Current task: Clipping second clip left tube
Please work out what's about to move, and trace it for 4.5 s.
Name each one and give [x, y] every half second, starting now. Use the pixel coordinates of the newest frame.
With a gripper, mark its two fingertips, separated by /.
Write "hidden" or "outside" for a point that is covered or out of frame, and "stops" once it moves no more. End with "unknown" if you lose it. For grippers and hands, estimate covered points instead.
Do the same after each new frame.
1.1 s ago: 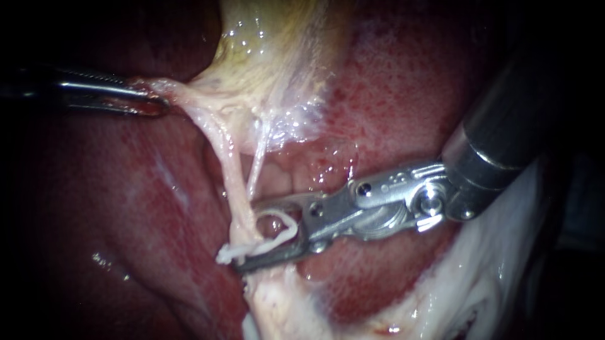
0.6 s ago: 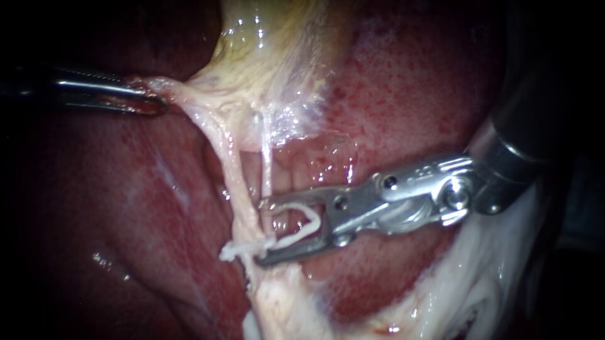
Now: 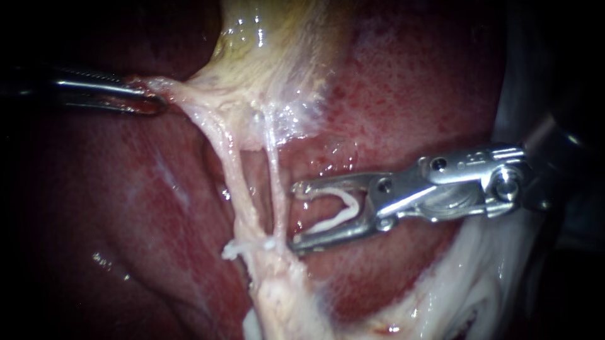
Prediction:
white surgical clip: [330, 210] [336, 213] [293, 229] [287, 230] [285, 225] [262, 235] [242, 248] [240, 255] stops
right gripper: [295, 189]/[292, 246] [297, 192]/[294, 250] [260, 211]/[254, 263] [259, 212]/[250, 262] [259, 208]/[251, 253] [235, 217]/[226, 260] [211, 232]/[206, 279] [205, 246]/[204, 281] [202, 257]/[202, 269] [203, 255]/[203, 266]

